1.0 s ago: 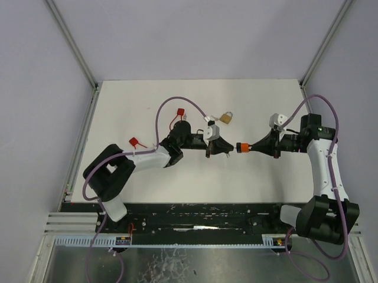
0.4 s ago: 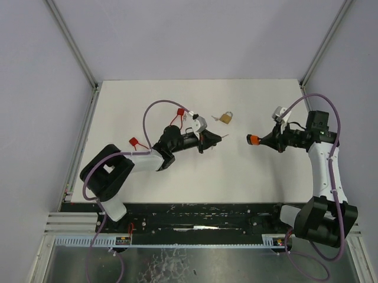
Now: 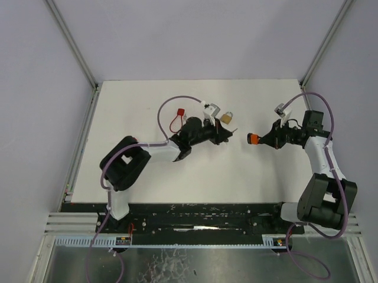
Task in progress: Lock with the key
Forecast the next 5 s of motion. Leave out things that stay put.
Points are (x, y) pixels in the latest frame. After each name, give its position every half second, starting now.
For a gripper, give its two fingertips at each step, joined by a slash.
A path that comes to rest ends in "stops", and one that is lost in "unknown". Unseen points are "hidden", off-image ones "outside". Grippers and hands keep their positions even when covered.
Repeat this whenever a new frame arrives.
orange padlock: (255, 139) (259, 144) (262, 148) stops
bunch of black-headed keys: (230, 135) (235, 141) (240, 147) (242, 149) stops
robot's left gripper: (231, 133)/(232, 133) (241, 139)/(243, 139) (223, 135)/(232, 139) (203, 118)/(220, 131) (190, 122)/(208, 134) (185, 117)/(204, 129) (183, 119)/(202, 130) stops
robot's right gripper: (260, 139)/(260, 139) (265, 143)/(265, 143) (265, 143)/(270, 144) (271, 135)/(280, 130) (269, 132)/(288, 120) (269, 126)/(289, 117) (272, 122)/(293, 117) (274, 119)/(294, 117) stops

